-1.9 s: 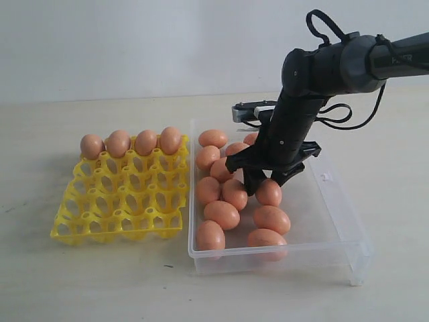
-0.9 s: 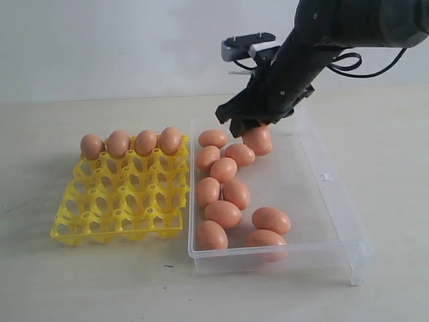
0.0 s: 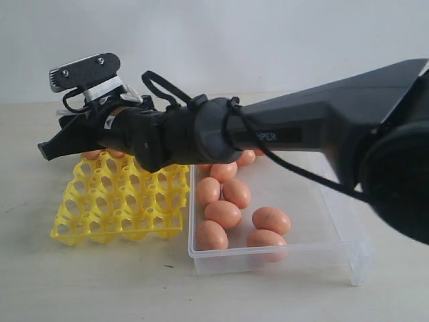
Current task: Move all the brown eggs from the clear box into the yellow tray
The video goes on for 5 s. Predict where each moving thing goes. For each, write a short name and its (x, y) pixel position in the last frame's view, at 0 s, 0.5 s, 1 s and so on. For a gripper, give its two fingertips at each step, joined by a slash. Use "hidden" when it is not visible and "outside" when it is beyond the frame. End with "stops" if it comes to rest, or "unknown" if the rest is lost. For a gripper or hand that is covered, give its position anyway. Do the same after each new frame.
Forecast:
brown egg: (72, 131) (71, 149) (78, 161) (83, 162) stops
brown egg: (271, 221) (271, 221) (271, 221) (271, 221) (271, 221) (271, 221) (271, 221) (271, 221) (271, 221) (272, 221) (270, 210)
robot's right gripper: (63, 124)/(92, 111) (57, 147)/(83, 134) (60, 154)/(86, 141) (65, 149)/(90, 137) (59, 150)/(93, 134) (57, 113)/(60, 112) (160, 117)/(161, 116) (269, 181)/(282, 168) (252, 212)/(271, 184) (255, 227)/(269, 197) (256, 229)/(267, 204)

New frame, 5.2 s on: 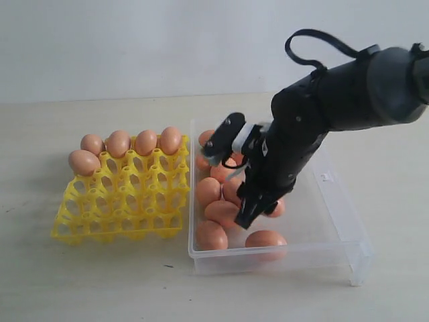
brown egg: (269, 205) hidden hidden hidden (108, 131) (109, 141) (111, 144) hidden (113, 160) stops
robot's right gripper: (250, 214)/(263, 190) (203, 62)/(235, 54) (138, 112)/(166, 106) (99, 120)/(124, 113) (89, 128)/(113, 117) (94, 141)/(117, 128) (94, 141)/(117, 129) (89, 139)/(117, 125) (138, 58)/(139, 58) (231, 87)/(232, 87) (223, 99)/(223, 99)

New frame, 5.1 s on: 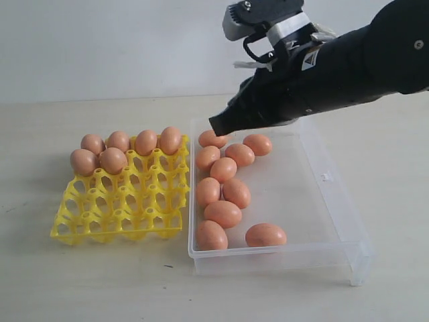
brown egg: (236, 194) (236, 194) (236, 194) (232, 194) (234, 195) (229, 174) (178, 42) hidden hidden hidden (139, 159)
brown egg: (265, 237) (265, 237) (265, 237) (263, 237) (258, 237) (258, 236) (255, 241) (258, 240) stops
robot's right gripper: (233, 110)/(233, 110) (249, 163)/(268, 154) (230, 175)/(255, 162) (215, 190)/(238, 175) (219, 207)/(241, 191) (216, 188)/(236, 173) (147, 65)/(178, 49) (118, 112)/(146, 104) (117, 138)/(144, 129) (119, 141)/(145, 133) (117, 139)/(146, 130)

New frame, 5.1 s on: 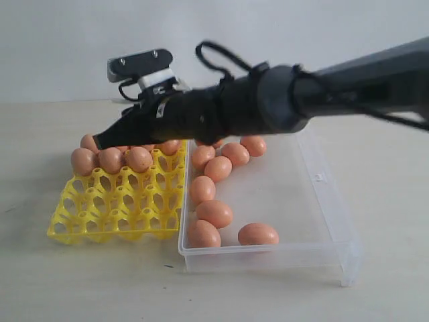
brown egg: (258, 237) (256, 238) (257, 237) (257, 237) (258, 238) (258, 237) (254, 202) (247, 146) hidden hidden hidden
robot's right gripper: (123, 127)/(138, 121) (205, 136)/(213, 130) (239, 216)/(262, 198) (243, 223)/(260, 198) (239, 241)/(259, 207) (234, 246)/(254, 212) (238, 250)/(251, 227) (211, 131)/(232, 112) (147, 113)/(172, 105) (140, 134)/(163, 125) (139, 142)/(162, 134)

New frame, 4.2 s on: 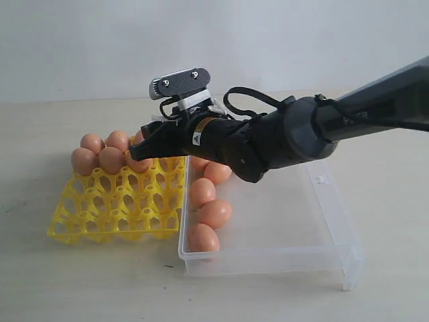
brown egg: hidden hidden hidden hidden hidden (235, 156) (235, 156) (235, 156) (236, 156) (236, 148) (235, 130)
robot's right gripper: (144, 132)/(168, 124) (138, 134)/(160, 126) (141, 141)/(163, 133) (147, 138)/(169, 130) (142, 135)/(173, 125) (197, 80)/(198, 79) (249, 106)/(264, 102) (229, 139)/(249, 130) (217, 140)/(236, 128) (218, 157)/(235, 144) (219, 163)/(236, 151)

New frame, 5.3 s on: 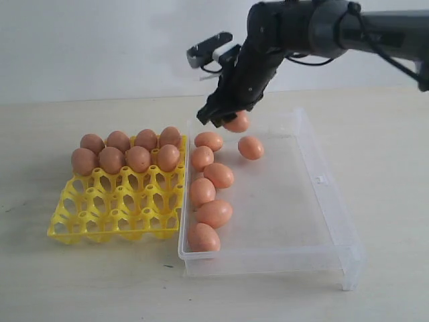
brown egg: (235, 121) hidden hidden hidden hidden hidden (79, 180) stops
brown egg: (251, 148) (227, 159) (227, 159) hidden hidden hidden hidden (227, 159) (227, 159) (231, 161) (236, 163)
robot's right gripper: (215, 124)/(234, 111) (140, 111)/(168, 92) (56, 122)/(87, 110) (47, 155)/(76, 144) (45, 158)/(74, 148) (44, 159)/(75, 148) (42, 158)/(75, 146) (110, 121)/(110, 121) (238, 102)/(263, 92) (216, 139)/(237, 129) (214, 161)/(235, 151)

